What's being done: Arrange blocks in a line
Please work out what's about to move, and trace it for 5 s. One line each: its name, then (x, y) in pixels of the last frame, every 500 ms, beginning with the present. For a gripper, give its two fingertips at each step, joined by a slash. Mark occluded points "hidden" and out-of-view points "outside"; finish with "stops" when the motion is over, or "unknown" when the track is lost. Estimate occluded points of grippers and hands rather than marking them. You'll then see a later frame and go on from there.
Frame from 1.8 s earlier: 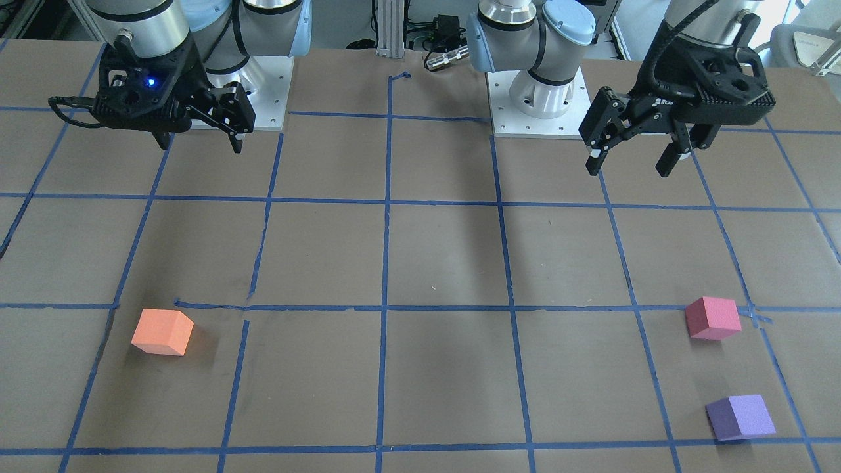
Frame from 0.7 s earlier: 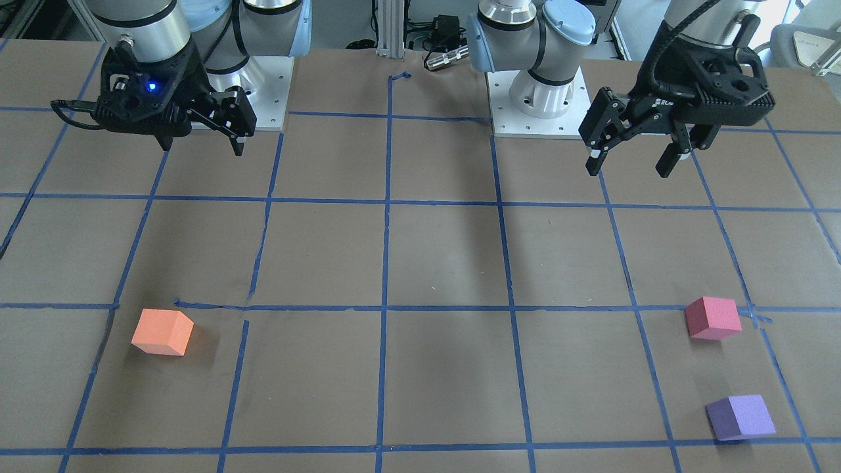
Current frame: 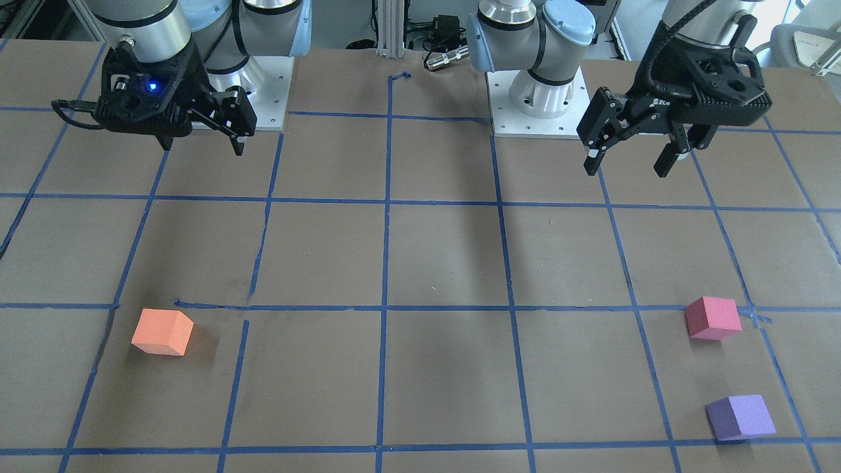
robot's right gripper: (238, 151)/(172, 147) (238, 152)/(172, 148) (236, 154)/(171, 149) (221, 160)/(155, 154) (181, 197)/(114, 190) (162, 261)/(100, 252) (162, 313)/(104, 305) (170, 330)/(115, 323) (172, 335)/(120, 328) (176, 337)/(125, 330) (185, 338)/(135, 332)

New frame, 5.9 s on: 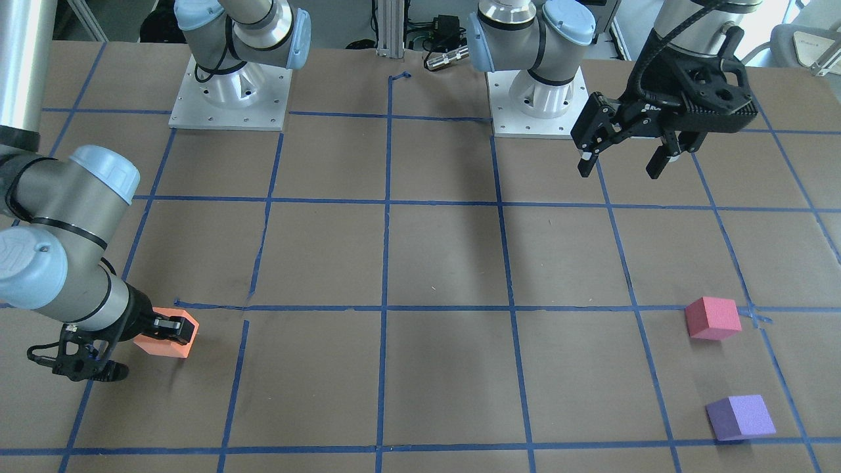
orange block: (167, 332) (217, 338) (300, 366) (386, 395) (394, 392) (401, 388) (403, 382) (405, 375) (403, 371) stops
robot's left gripper: (647, 175)/(584, 174) (647, 174)/(584, 173) (647, 175)/(584, 174) (646, 176)/(583, 175) (647, 176)/(584, 175) (648, 179)/(585, 178) (653, 181)/(589, 180) (666, 182)/(601, 181) (654, 221)/(591, 219) (577, 294)/(517, 293) (481, 345)/(427, 345)
robot's right gripper: (185, 340)/(153, 335) (256, 348)/(221, 342) (346, 375)/(311, 373) (404, 390)/(370, 390) (417, 386)/(385, 385) (423, 380)/(391, 377) (417, 374)/(383, 371) (433, 367)/(382, 362) (413, 346)/(355, 339) (328, 287)/(260, 285) (250, 198)/(182, 192)

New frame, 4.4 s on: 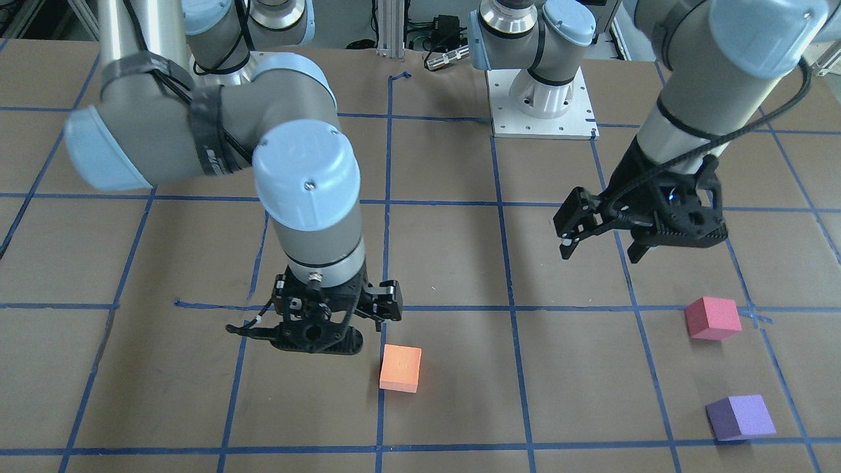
orange block: (401, 368) (401, 368) (399, 369) (400, 373) (406, 380) (493, 393) (629, 411) (743, 419) (750, 402) (746, 384) (741, 368)
robot's left gripper: (602, 278)/(541, 276) (499, 337)/(444, 337) (442, 361)/(390, 361) (416, 364)/(367, 363) (408, 370)/(375, 368) (474, 397)/(443, 396) (615, 420)/(584, 420) (743, 412)/(711, 411) (780, 396)/(748, 394) (757, 370)/(728, 367) (738, 364)/(711, 362)
robot's right gripper: (351, 307)/(284, 304) (266, 211)/(198, 207) (232, 184)/(162, 174) (262, 165)/(197, 166) (247, 159)/(182, 164) (238, 159)/(173, 160) stops

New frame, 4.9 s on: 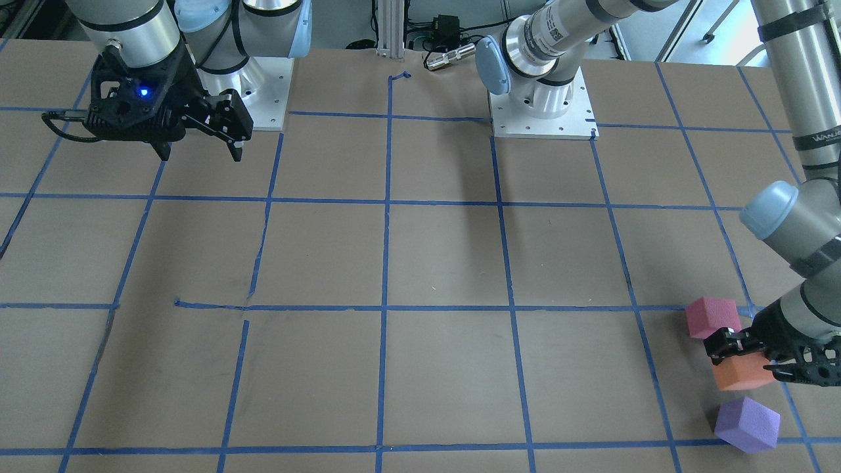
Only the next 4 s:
orange block: (742, 368) (734, 368) (725, 367) stops
robot's left gripper: (740, 364)/(712, 362) (732, 363)/(705, 360) (729, 359)/(695, 356) (764, 341)/(715, 338) (816, 227)/(750, 220) (723, 184)/(651, 175) (680, 182)/(610, 183) (670, 172)/(598, 176) (662, 173)/(592, 175)

